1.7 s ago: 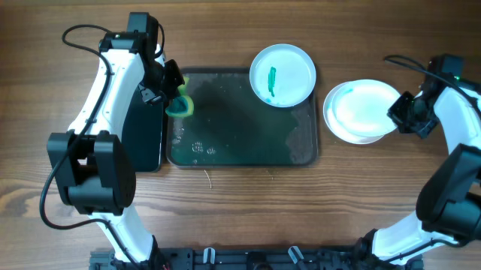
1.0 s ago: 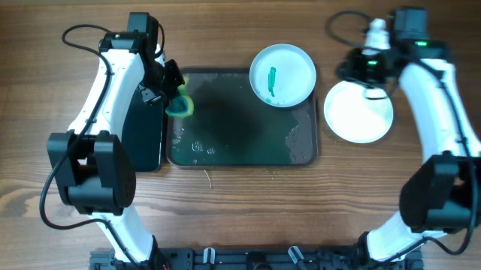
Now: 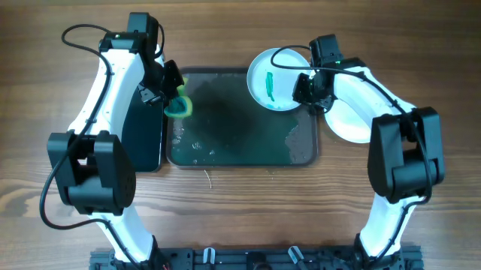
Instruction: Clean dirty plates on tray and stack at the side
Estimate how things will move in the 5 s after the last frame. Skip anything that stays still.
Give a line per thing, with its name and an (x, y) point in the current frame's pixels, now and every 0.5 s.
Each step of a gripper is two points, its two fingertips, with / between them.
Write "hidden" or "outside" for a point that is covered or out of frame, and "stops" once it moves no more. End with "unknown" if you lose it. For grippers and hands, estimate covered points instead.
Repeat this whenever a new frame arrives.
white plate with green smear: (280, 79) (257, 96) (243, 107) (241, 109) (236, 114) (231, 119) stops
green and yellow sponge: (179, 100) (179, 100) (183, 101) (195, 106) (207, 115) (219, 124) (247, 124) (214, 127) (214, 127) (235, 123) (229, 123)
robot's left gripper: (176, 95)/(176, 95) (176, 95)/(176, 95) (178, 95)/(179, 95) (193, 96)/(193, 96) (216, 108)/(216, 108) (220, 119)/(220, 119) (248, 121)/(248, 121) (215, 122)/(215, 122) (223, 120)/(223, 120) (242, 116)/(242, 116) (217, 119)/(217, 119)
robot's right gripper: (297, 97)/(306, 101) (268, 124)/(276, 125) (264, 103)/(281, 96) (273, 111)/(273, 111) (267, 120)/(268, 120) (261, 123)/(261, 123) stops

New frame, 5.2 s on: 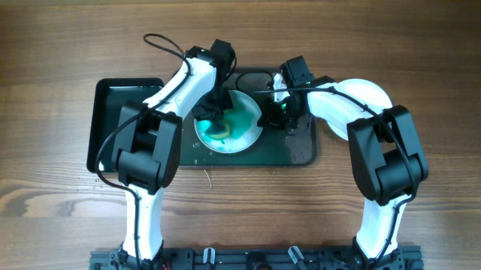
white plate with green smear: (228, 121) (229, 121) (246, 110) (273, 93) (274, 96) (252, 114) (244, 120) (244, 118) (244, 110) (245, 105) (245, 106)
green and yellow sponge: (216, 124) (215, 113) (189, 95) (184, 96) (186, 97) (186, 97) (186, 97) (187, 96) (203, 100) (222, 105) (235, 110)
robot's left gripper: (216, 121)/(216, 121) (215, 108)/(215, 108) (182, 89)/(182, 89) (183, 90)/(183, 90) (186, 91)/(186, 91) (186, 91)/(186, 91) (186, 91)/(186, 91) (186, 90)/(186, 90) (199, 93)/(199, 93) (223, 91)/(223, 91) (234, 114)/(234, 113)
robot's right gripper: (260, 125)/(260, 125) (260, 125)/(261, 125) (281, 114)/(282, 114) (301, 95)/(301, 95) (297, 92)/(297, 92) (276, 117)/(282, 118) (267, 101)/(283, 96) (269, 107)/(277, 105) (275, 115)/(275, 115) stops

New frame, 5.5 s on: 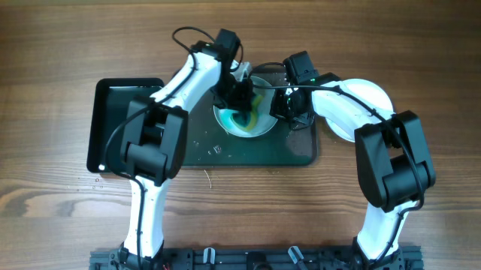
white plate with green smear: (246, 106) (243, 107) (243, 107) (256, 105) (268, 102) (277, 79) (275, 103) (307, 106) (339, 109) (358, 110) (358, 110)
green and yellow sponge: (247, 114) (228, 115) (228, 117) (212, 105) (197, 94) (197, 94) (197, 94) (183, 93) (169, 92) (155, 96) (144, 106)
robot's left gripper: (250, 109)/(250, 109) (223, 112)/(223, 112) (220, 112)/(220, 112) (199, 87)/(199, 87) (195, 86)/(195, 86) (195, 86)/(196, 86) (196, 86)/(196, 86) (196, 86)/(196, 86) (195, 88)/(195, 88) (134, 85)/(134, 85) (119, 114)/(132, 109)
robot's right gripper: (277, 115)/(277, 116) (275, 115)/(275, 115) (275, 115)/(275, 115) (279, 115)/(279, 115) (303, 97)/(304, 97) (300, 85)/(300, 85) (315, 99)/(315, 99) (405, 109)/(406, 109) (380, 121)/(390, 130) (372, 90)/(393, 102) (369, 91)/(391, 102)

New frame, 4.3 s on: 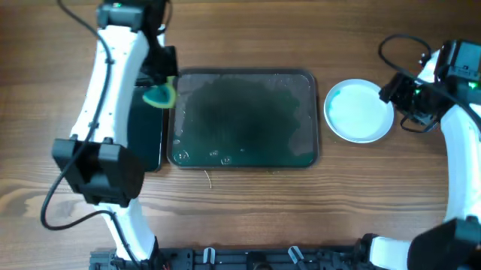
green and yellow sponge: (160, 92) (148, 102) (137, 112) (132, 117) stops
robot's left gripper: (160, 82)/(160, 82) (131, 108)/(131, 108) (114, 108)/(132, 102) (102, 87)/(143, 72) (102, 88)/(143, 72) (103, 88)/(143, 71) (103, 88)/(143, 72) (103, 88)/(143, 71) (103, 88)/(143, 71) (91, 68)/(137, 56) (126, 131)/(167, 134)
robot's right gripper: (381, 91)/(401, 104) (369, 90)/(390, 102) (366, 95)/(389, 104) (372, 115)/(417, 121) (371, 114)/(419, 111) (337, 144)/(383, 127) (331, 144)/(373, 129) (327, 147)/(365, 134) stops

